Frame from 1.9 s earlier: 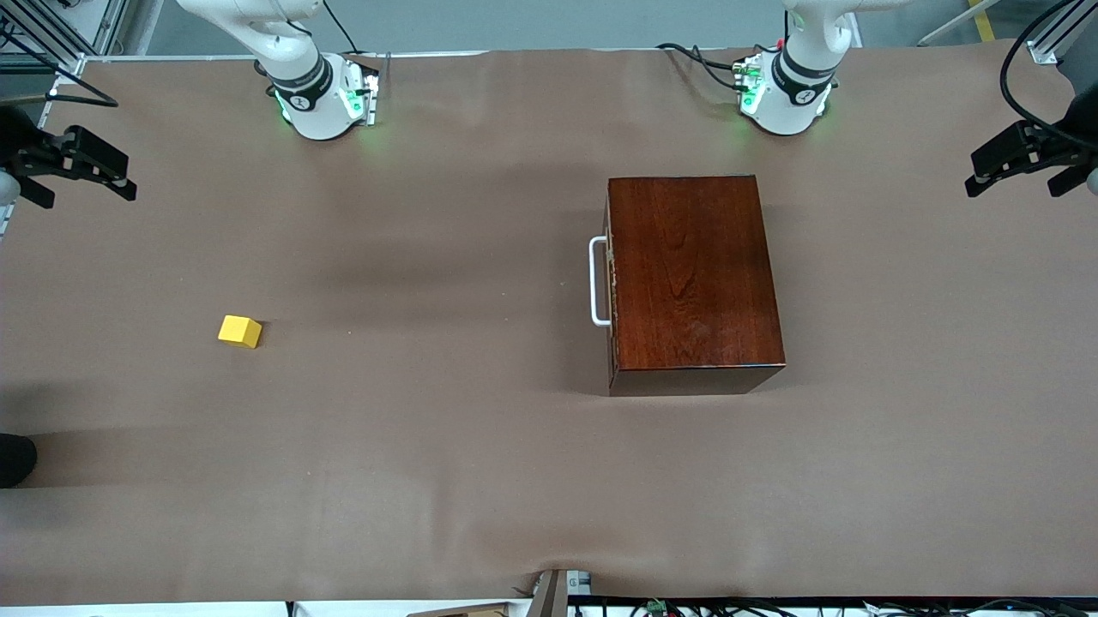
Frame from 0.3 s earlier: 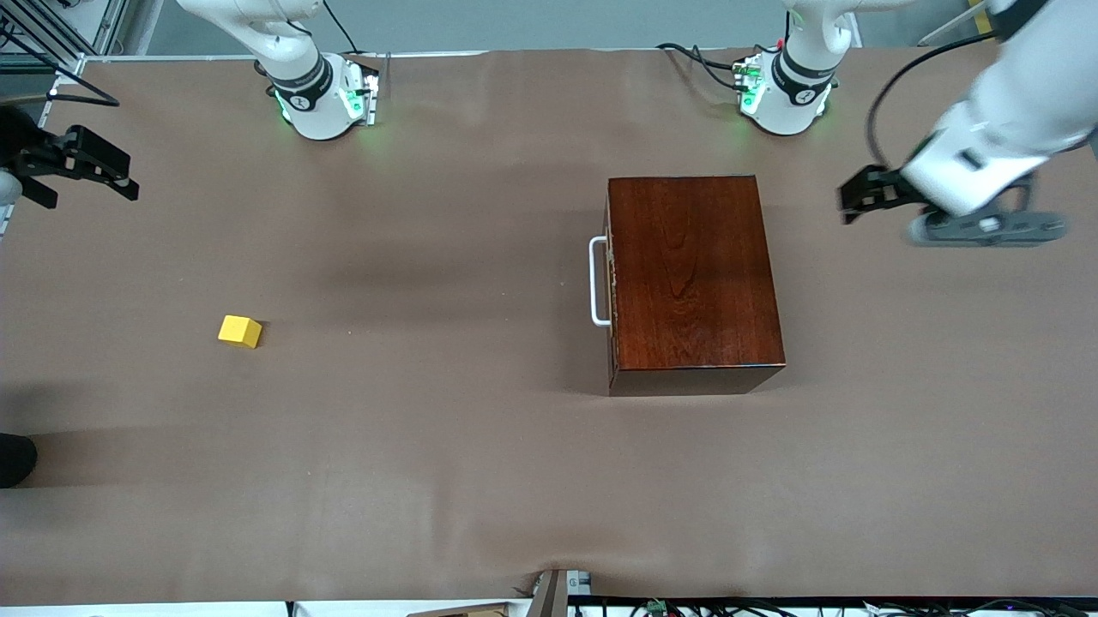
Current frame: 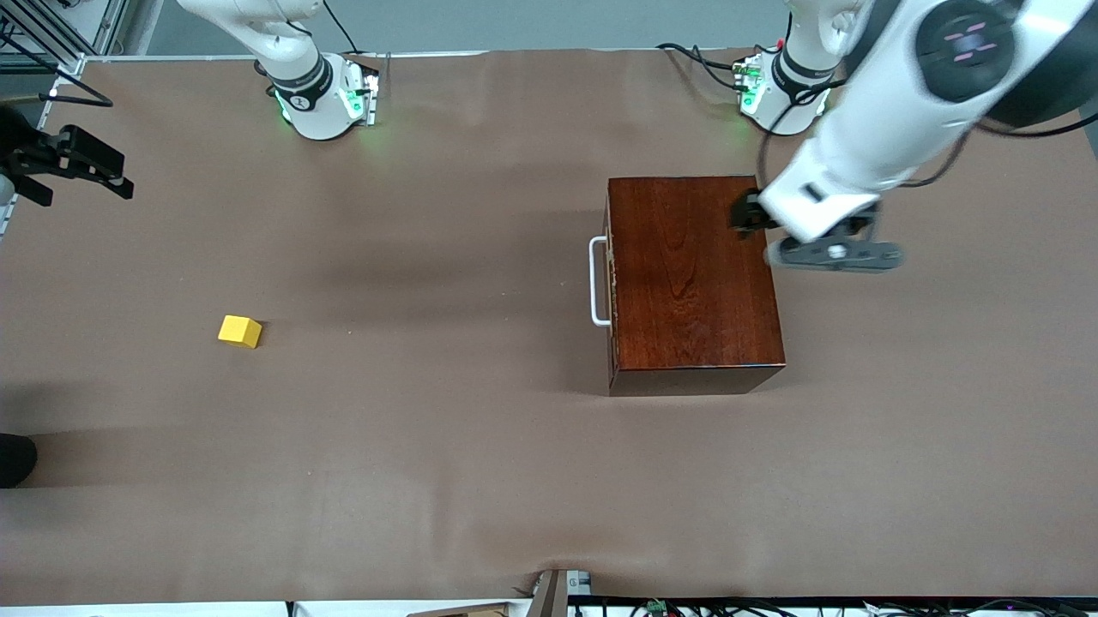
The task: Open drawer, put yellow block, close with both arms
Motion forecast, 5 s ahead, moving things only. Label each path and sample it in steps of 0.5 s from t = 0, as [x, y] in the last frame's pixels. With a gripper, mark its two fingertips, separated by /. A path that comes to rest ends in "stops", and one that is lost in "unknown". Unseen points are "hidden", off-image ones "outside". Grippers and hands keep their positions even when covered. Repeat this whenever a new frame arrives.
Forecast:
wooden drawer with white handle: [679, 284] [679, 284] [679, 284] [679, 284] [679, 284] [678, 284] [675, 284] [657, 284] [642, 284] [633, 284] [624, 284]
robot's left gripper: [748, 234]/[815, 237] [629, 262]/[691, 263] [564, 296]/[618, 290] [543, 305]/[594, 297] [547, 296]/[595, 287] [553, 298]/[599, 289] [544, 299]/[590, 288] [523, 300]/[570, 288] [508, 303]/[554, 288] [503, 303]/[549, 287] [491, 301]/[537, 285]

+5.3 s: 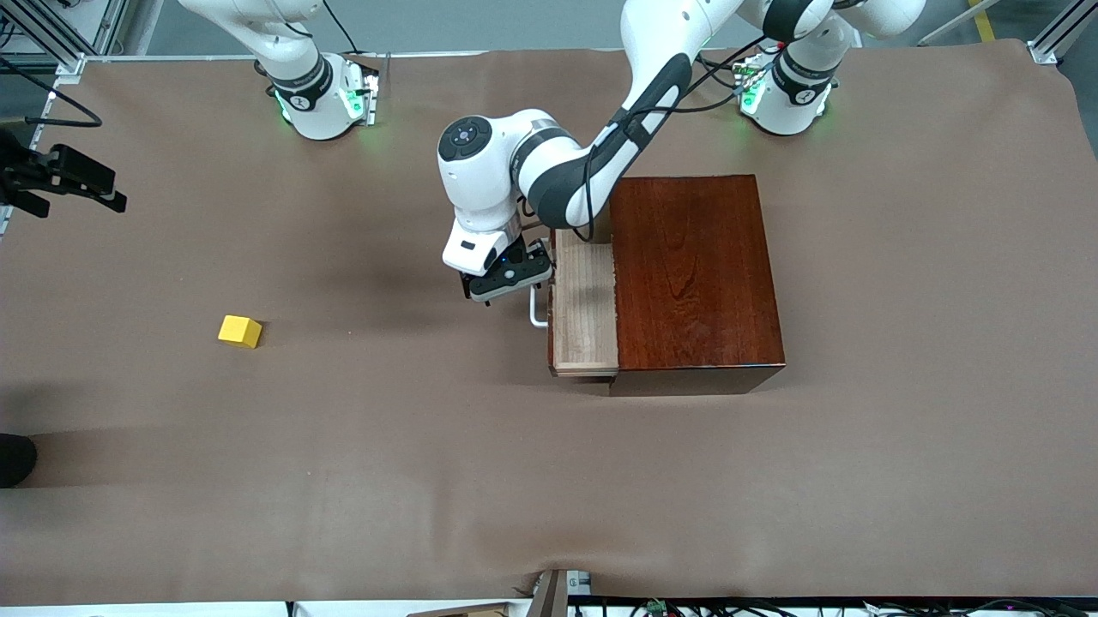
robot's left gripper: [488, 302]/[534, 286] [488, 302]/[534, 286] [488, 302]/[533, 286] [487, 302]/[533, 286] [459, 292]/[506, 278] [468, 299]/[515, 284] [479, 302]/[526, 288] [492, 306]/[539, 292] [484, 303]/[531, 291] [476, 304]/[523, 290] [467, 302]/[514, 290]
robot's right gripper: [50, 210]/[122, 205] [60, 247]/[127, 244] [65, 281]/[126, 282] [95, 316]/[151, 318] [131, 336]/[182, 338] [163, 335]/[209, 340] [187, 337]/[230, 341] [198, 335]/[240, 339] [209, 330]/[250, 334] [224, 328]/[254, 331] [221, 328]/[245, 329]

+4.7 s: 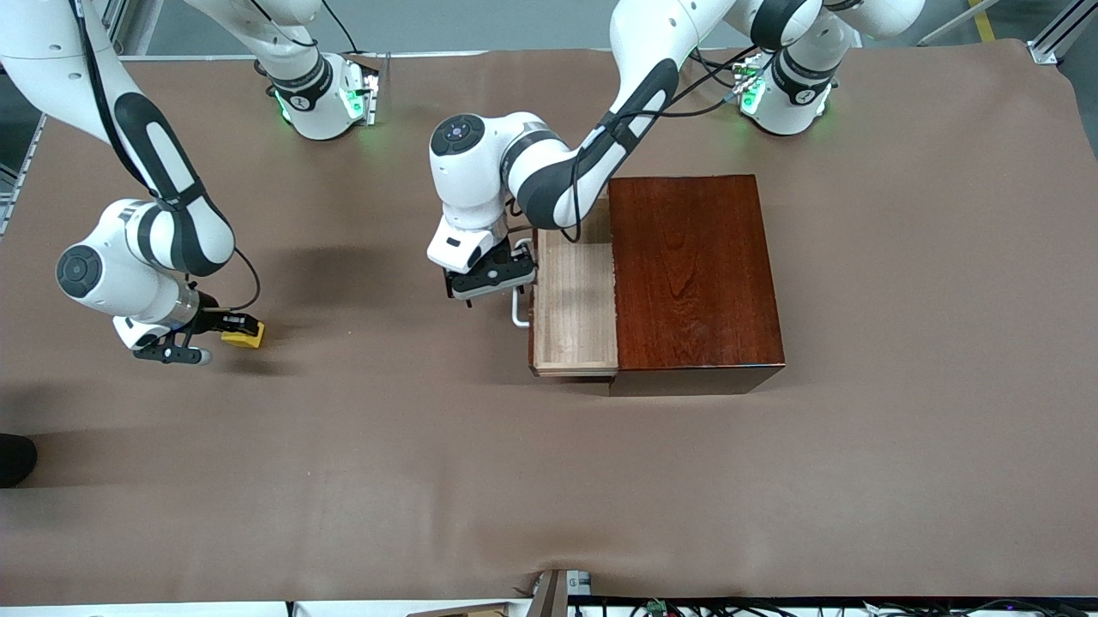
yellow block: [244, 333] [225, 328] [206, 323] [214, 314] [225, 302] [273, 293] [350, 281] [428, 269] [494, 262] [527, 270] [560, 277]
robot's left gripper: [470, 303]/[517, 290] [467, 300]/[514, 287] [478, 245]/[530, 231] [627, 210]/[695, 190] [790, 220]/[863, 196] [941, 196]/[1023, 183] [961, 204]/[1037, 193] [918, 213]/[988, 208] stops
robot's right gripper: [228, 329]/[252, 331] [217, 325]/[240, 326] [191, 320]/[217, 321] [199, 311]/[225, 314] [207, 296]/[236, 304] [254, 285]/[282, 297] [339, 260]/[365, 278] [410, 243]/[431, 267] [494, 249]/[507, 276] [542, 254]/[551, 282] [561, 262]/[567, 289]

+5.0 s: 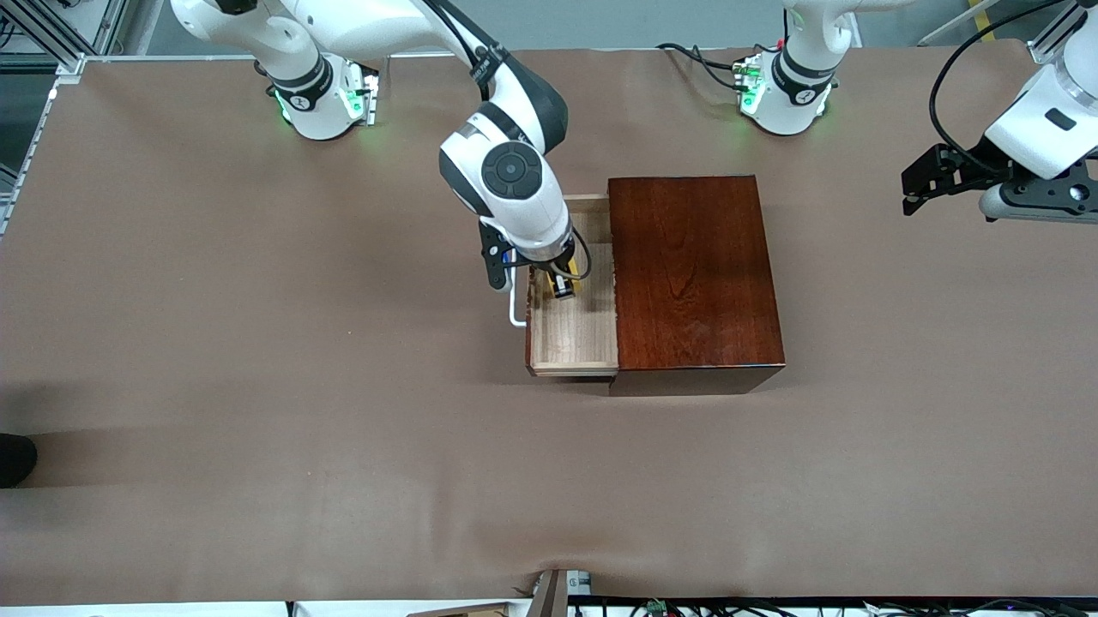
robot's left gripper: [909, 210]/[985, 216] [905, 211]/[980, 217] [870, 212]/[942, 215] [723, 219]/[787, 208] [612, 236]/[667, 213] [532, 279]/[573, 244] [482, 317]/[510, 279] [477, 328]/[501, 292] [480, 327]/[502, 291] [484, 325]/[504, 288] [498, 328]/[517, 289]
robot's right gripper: [561, 263]/[567, 289] [563, 262]/[571, 294] [557, 258]/[567, 306] [511, 285]/[515, 340] [451, 280]/[464, 336] [362, 269]/[389, 322] [282, 257]/[329, 294] [179, 252]/[241, 264] [86, 241]/[153, 231] [73, 211]/[142, 202] [79, 213]/[148, 201]

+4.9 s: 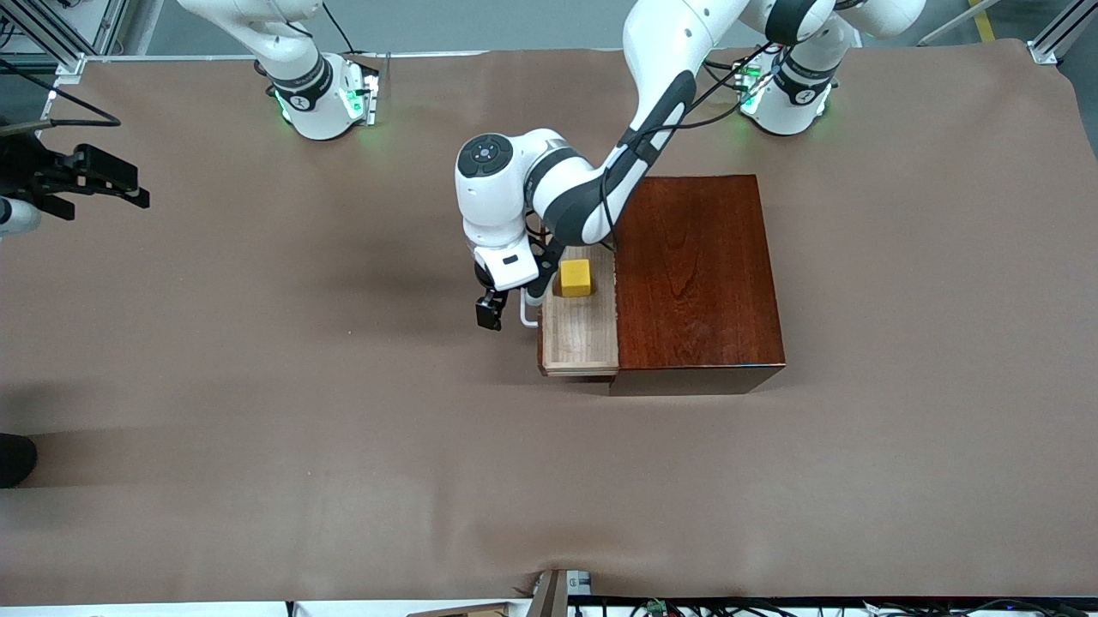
yellow block: [575, 278] [586, 277] [603, 276] [618, 276] hidden hidden hidden hidden hidden hidden hidden
wooden drawer with white handle: [611, 284] [623, 284] [642, 284] [664, 284] [679, 284] stops
robot's left gripper: [496, 327]/[514, 289] [509, 326]/[527, 286] [525, 322]/[541, 281] [560, 306]/[573, 263] [577, 297]/[588, 253] [580, 297]/[589, 253] [564, 301]/[582, 256] [614, 306]/[644, 257] [714, 301]/[752, 252] [834, 266]/[889, 227] [930, 238]/[999, 212]
robot's right gripper: [76, 212]/[146, 201] [69, 206]/[141, 194] [55, 202]/[134, 192] stops

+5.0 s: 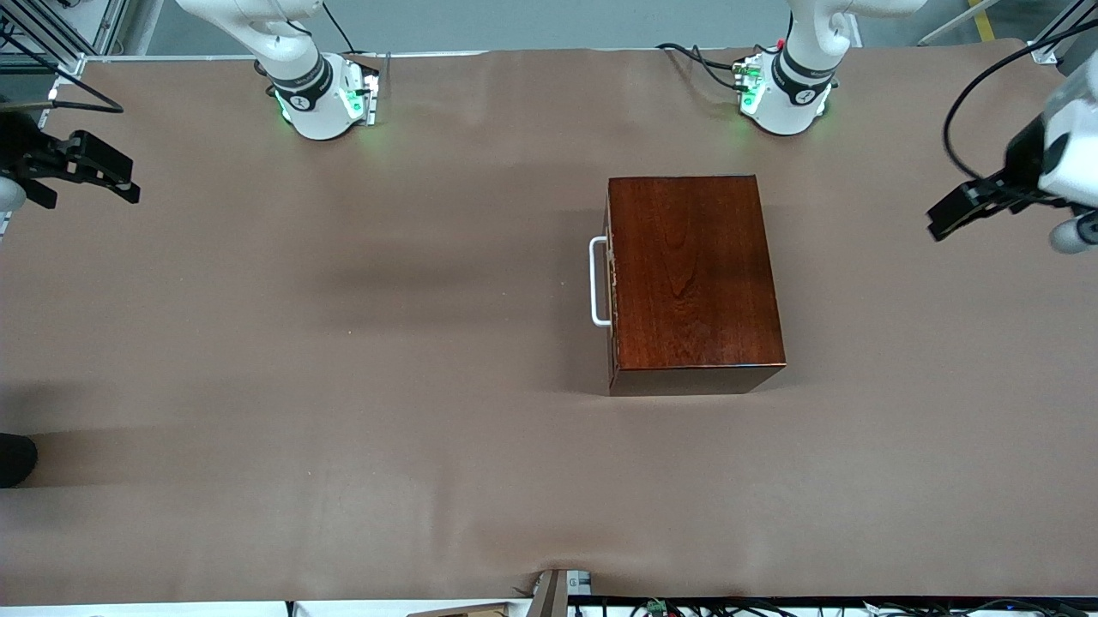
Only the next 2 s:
robot's left gripper: [937, 234]/[1007, 209] [970, 195]/[1051, 184] [931, 178]/[1008, 173] stops

